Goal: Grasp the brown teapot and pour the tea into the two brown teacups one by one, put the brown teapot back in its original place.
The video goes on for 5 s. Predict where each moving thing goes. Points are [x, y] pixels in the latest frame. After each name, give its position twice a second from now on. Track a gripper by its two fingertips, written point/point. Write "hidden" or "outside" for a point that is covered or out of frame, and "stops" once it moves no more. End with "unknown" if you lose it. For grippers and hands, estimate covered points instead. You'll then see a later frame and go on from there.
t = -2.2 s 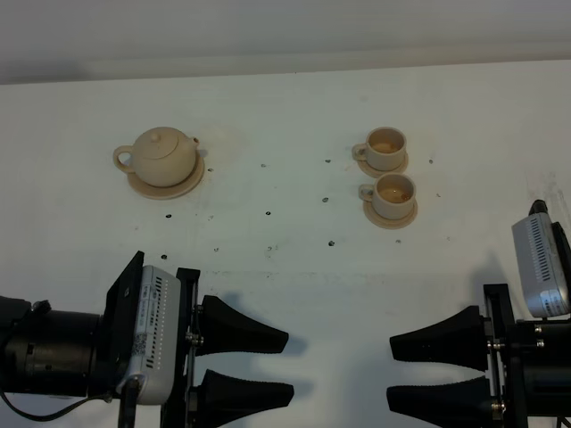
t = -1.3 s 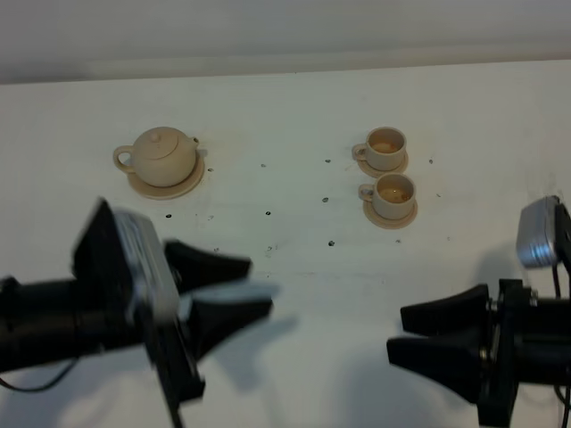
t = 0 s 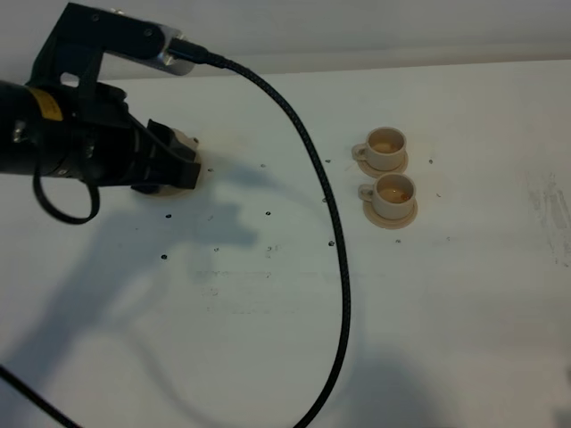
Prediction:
left gripper: [175, 143]/[165, 183] [204, 134]/[188, 175] [223, 116]/[207, 157] [225, 109]/[207, 149] [200, 103]/[184, 133] [177, 103]/[164, 127] [162, 113]/[153, 137] [102, 133]/[100, 160] [100, 135]/[101, 161] [116, 144]/[116, 167] [129, 146]/[128, 167]

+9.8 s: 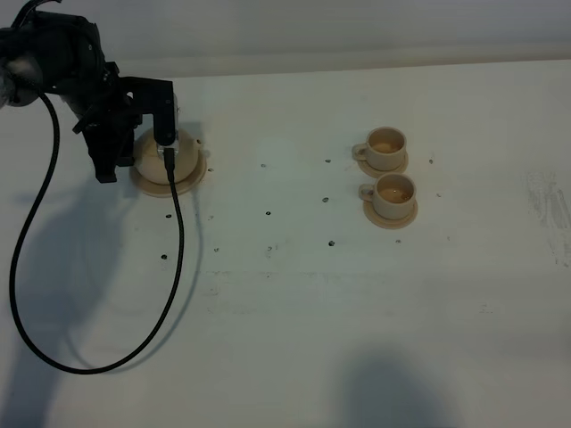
brown teapot: [164, 156] [164, 156] [165, 157] [165, 157] [166, 157] [167, 157] [172, 157] [172, 153] [209, 149] [270, 147] [318, 144]
left gripper: [128, 155]/[128, 163] [129, 155]/[129, 163] [130, 156]/[130, 164] [130, 157]/[130, 165] [130, 156]/[130, 164] [131, 155]/[131, 163] [136, 153]/[136, 160] [135, 148]/[135, 155] [172, 143]/[172, 150] [233, 139]/[232, 146] [281, 134]/[281, 142]

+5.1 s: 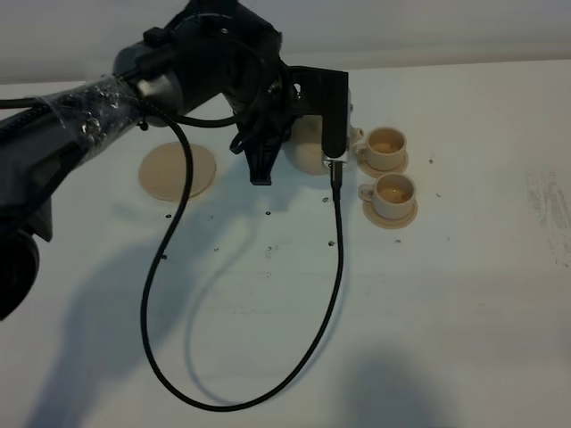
brown teapot: [319, 144] [331, 148] [344, 156] [348, 160] [349, 158] [349, 157] [350, 157] [351, 156] stops
left gripper: [283, 134]/[282, 141] [296, 136]/[295, 143] [308, 142]/[308, 149] [314, 143]/[313, 150] [318, 137]/[316, 145] [321, 133]/[319, 141] [323, 131]/[321, 138] [325, 129]/[322, 136] [326, 128]/[323, 135] [328, 126]/[326, 133] [331, 128]/[328, 135]

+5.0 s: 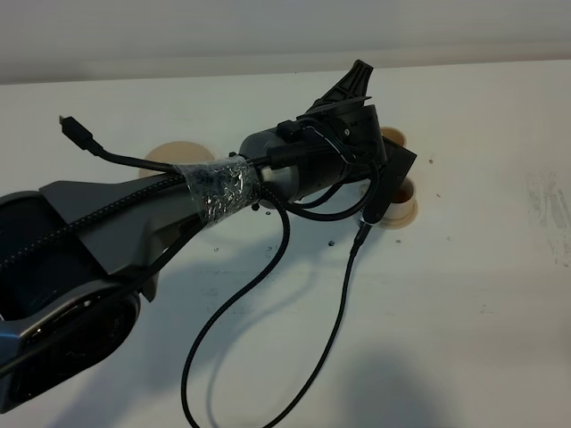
left gripper: [331, 128]/[328, 135] [331, 128]/[328, 135] [337, 129]/[334, 136] [337, 129]/[334, 136] [338, 129]/[335, 135] [339, 128]/[335, 135] [341, 128]/[337, 134] [343, 127]/[339, 133] [340, 131]/[337, 137] [333, 137]/[331, 144] [327, 142]/[326, 149]

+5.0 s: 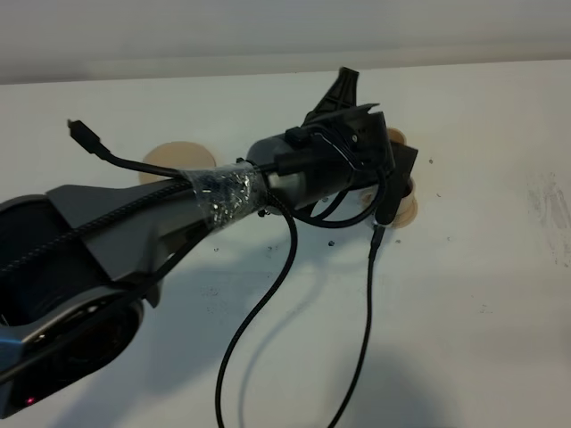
brown teapot: [358, 164] [347, 181] [334, 178] [339, 126] [343, 113] [334, 109] [336, 120] [332, 118] [330, 113] [341, 109] [344, 106]
left gripper: [328, 140]/[327, 147] [311, 170]/[310, 177] [295, 171]/[296, 178] [303, 115]/[303, 122] [309, 102]/[309, 109] [303, 96]/[302, 103] [305, 105]/[303, 112] [302, 103]/[301, 111] [301, 99]/[300, 106] [313, 94]/[311, 101] [315, 92]/[313, 99]

